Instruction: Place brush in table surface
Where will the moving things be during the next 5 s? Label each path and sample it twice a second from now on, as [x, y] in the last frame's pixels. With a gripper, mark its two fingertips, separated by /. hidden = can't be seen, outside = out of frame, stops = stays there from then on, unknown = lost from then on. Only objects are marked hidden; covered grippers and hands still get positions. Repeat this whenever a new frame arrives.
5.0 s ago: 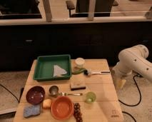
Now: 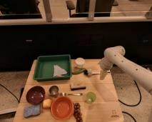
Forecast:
robot's right gripper: [101, 79]/[98, 65] [101, 79]/[98, 65] [101, 78]/[98, 65] [101, 78]/[98, 65] [101, 78]/[98, 66] [102, 79]/[98, 67] [103, 79]/[98, 67] [103, 80]/[98, 68] [104, 80]/[98, 69] stops

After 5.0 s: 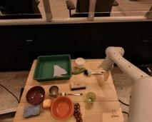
robot's right gripper: [105, 81]/[98, 69] [105, 81]/[99, 70] [105, 81]/[99, 70] [105, 81]/[100, 70] [105, 81]/[100, 70] [105, 81]/[101, 70] [106, 82]/[101, 70] [106, 82]/[102, 71] stops

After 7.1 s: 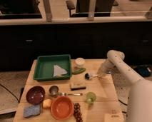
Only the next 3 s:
white dish brush with black bristles: [97, 75] [97, 75] [97, 75] [98, 74] [99, 70] [99, 67] [98, 66]
robot's right gripper: [99, 76]/[98, 76] [99, 77]/[99, 76] [99, 76]/[99, 76] [100, 74]/[100, 73] [101, 70]/[101, 69] [101, 66]/[100, 65] [101, 66]/[100, 65]

